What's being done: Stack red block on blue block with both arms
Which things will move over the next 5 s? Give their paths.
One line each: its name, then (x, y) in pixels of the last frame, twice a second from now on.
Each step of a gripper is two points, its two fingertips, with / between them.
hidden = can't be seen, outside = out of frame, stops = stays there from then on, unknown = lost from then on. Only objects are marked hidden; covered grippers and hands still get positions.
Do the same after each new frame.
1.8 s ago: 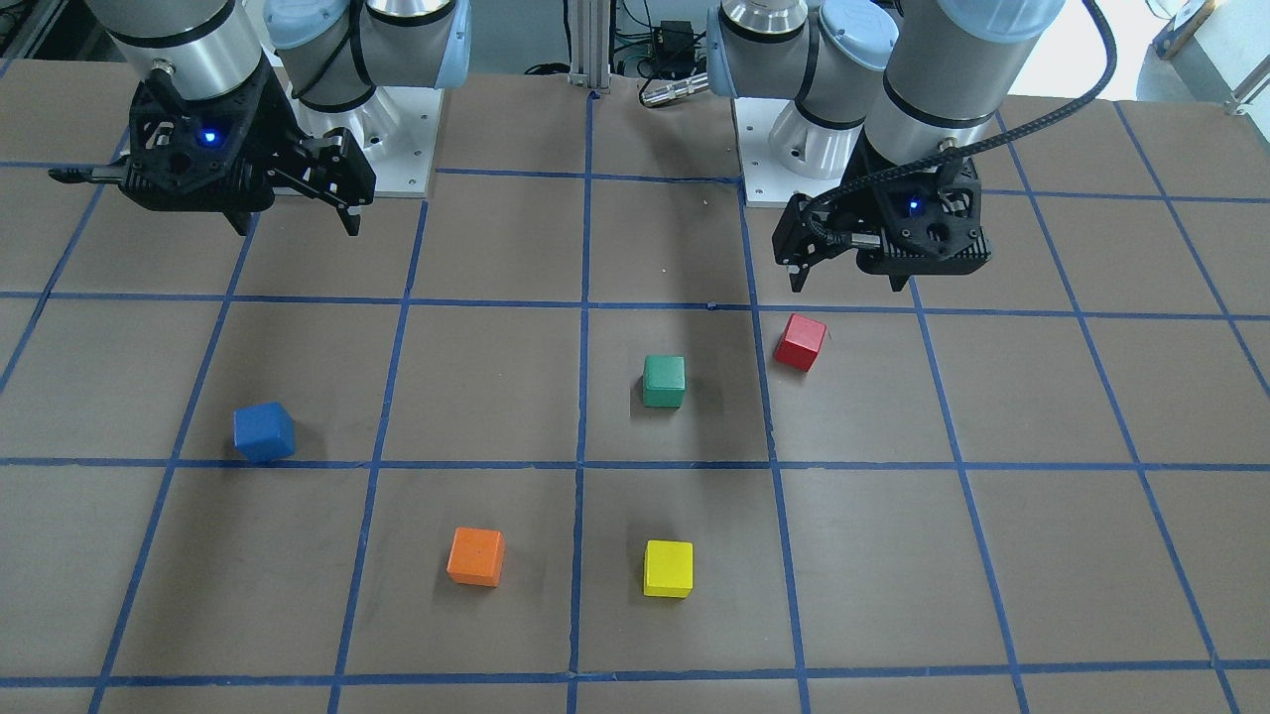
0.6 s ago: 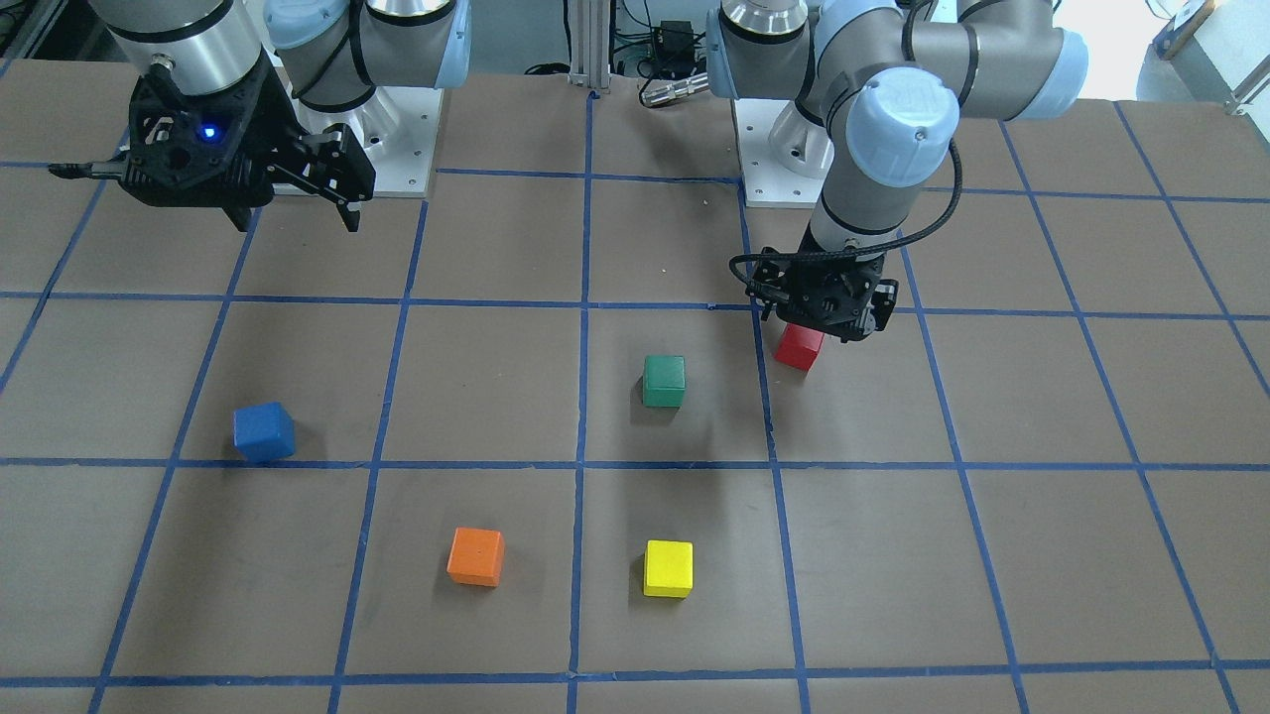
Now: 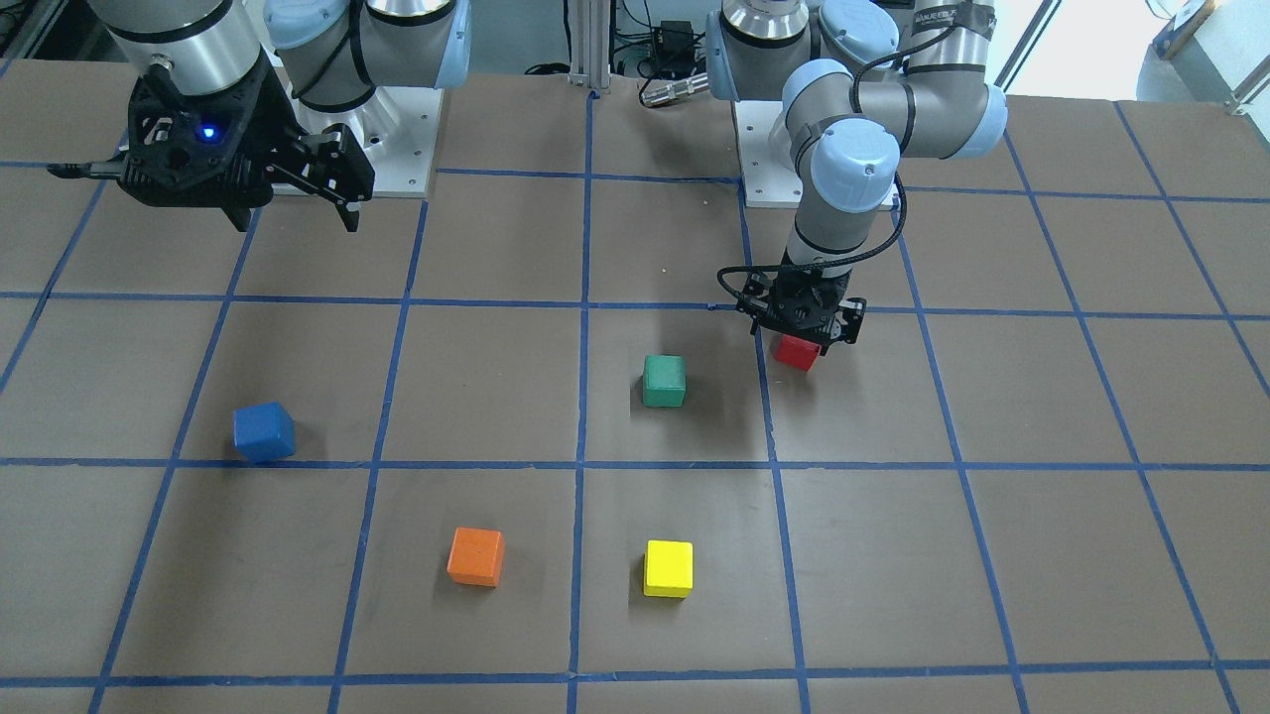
red block: (796, 347) (793, 347) (767, 363) (695, 408) (623, 452) (597, 465) (579, 474) stops
robot's left gripper: (822, 351)/(759, 333) (814, 349)/(768, 336) (814, 359)/(775, 352) (763, 395)/(719, 391) (654, 452)/(608, 453) (604, 474)/(559, 475) (607, 476)/(559, 475) (639, 479)/(558, 475) (805, 414)/(710, 401) (892, 344)/(795, 328) (895, 317)/(800, 303)
robot's right gripper: (351, 226)/(251, 225) (351, 226)/(251, 225) (352, 227)/(252, 226) (352, 225)/(252, 224) (353, 225)/(254, 223) (351, 227)/(251, 225) (347, 229)/(247, 228) (348, 230)/(248, 229) (353, 263)/(255, 263) (369, 337)/(272, 339) (469, 427)/(376, 436)

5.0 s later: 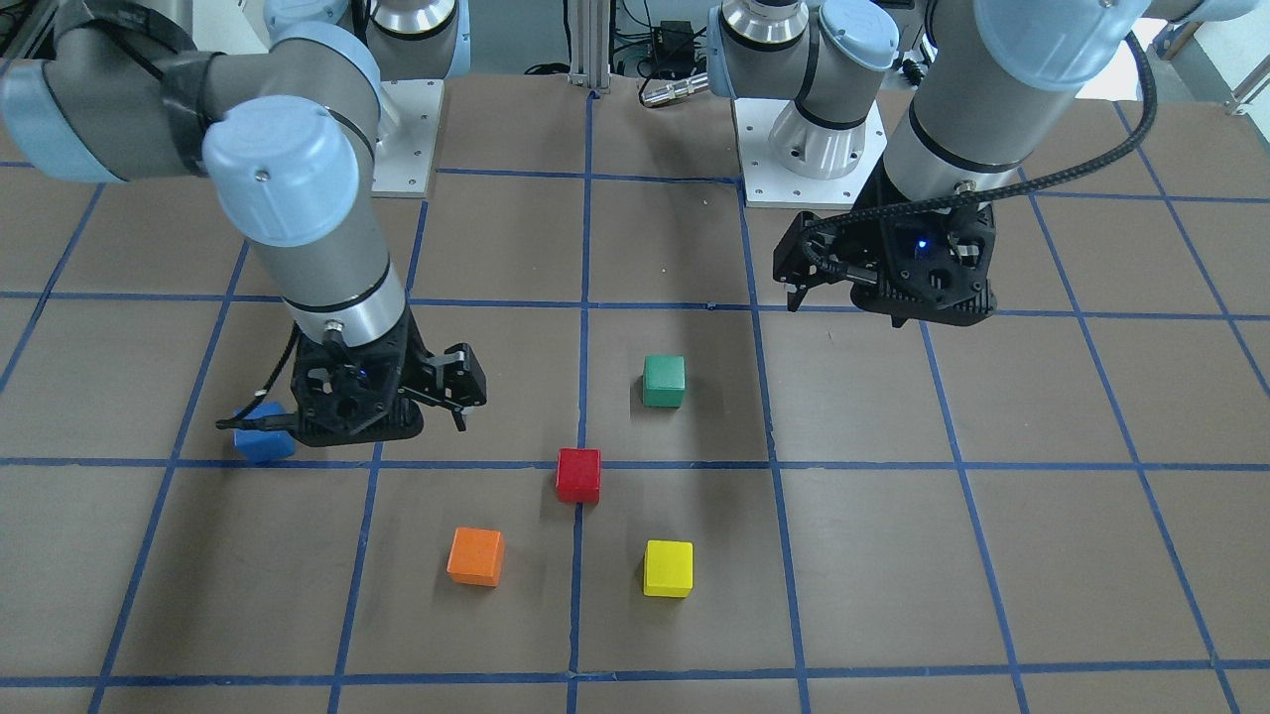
red block: (577, 474) (577, 474) (577, 474) (577, 474) (577, 474) (576, 473) (531, 453) (469, 431) (380, 408) (292, 385) (253, 406)
robot's right gripper: (459, 424)/(367, 433) (541, 440)/(455, 446) (582, 451)/(503, 459) (619, 463)/(545, 474) (620, 463)/(550, 472) (606, 466)/(560, 472) (586, 450)/(541, 455) (484, 404)/(435, 405) (392, 365)/(341, 367) (315, 368)/(264, 377) (273, 398)/(222, 410)

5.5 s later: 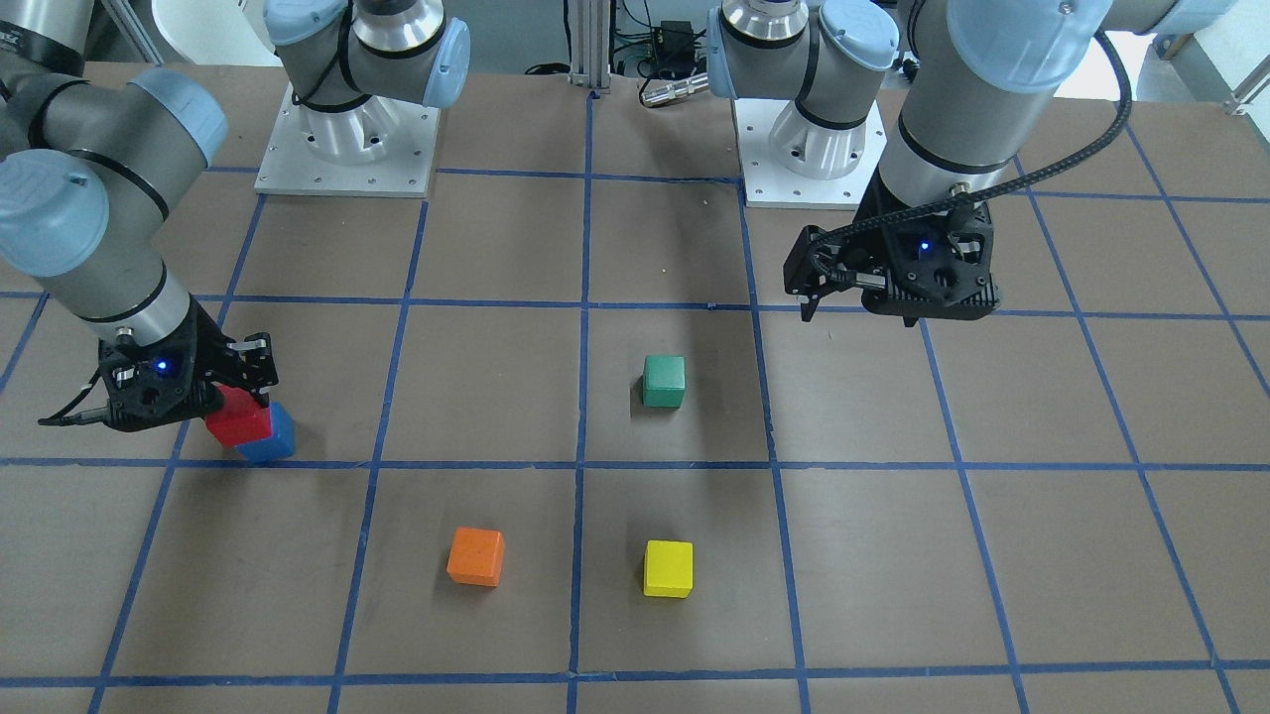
robot's right gripper: (262, 404)/(213, 416) (264, 397)/(217, 408) (266, 397)/(218, 408) (267, 399)/(220, 410) (267, 399)/(220, 410) (264, 405)/(216, 416) (266, 405)/(213, 417) (265, 403)/(199, 417) (243, 378)/(154, 394) (236, 312)/(135, 323) (322, 287)/(219, 299)

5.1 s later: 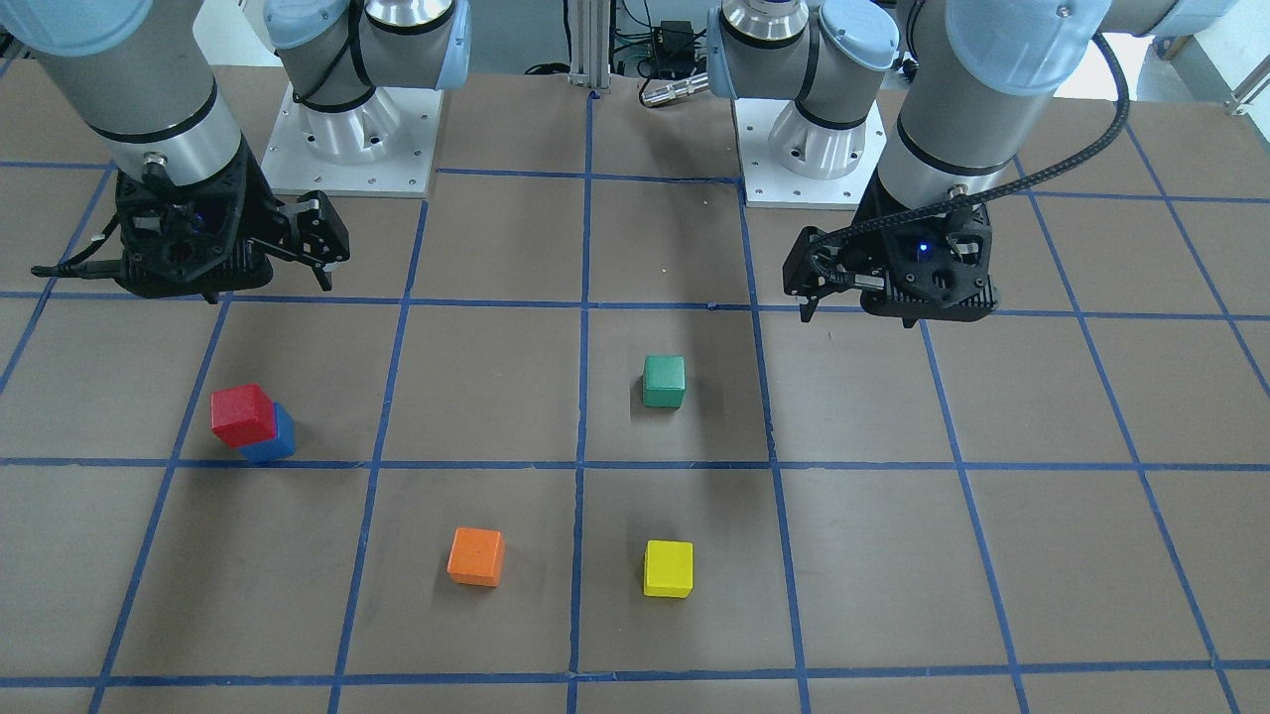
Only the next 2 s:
robot's right gripper: (325, 285)/(220, 296) (362, 277)/(259, 277) (379, 278)/(279, 277) stops

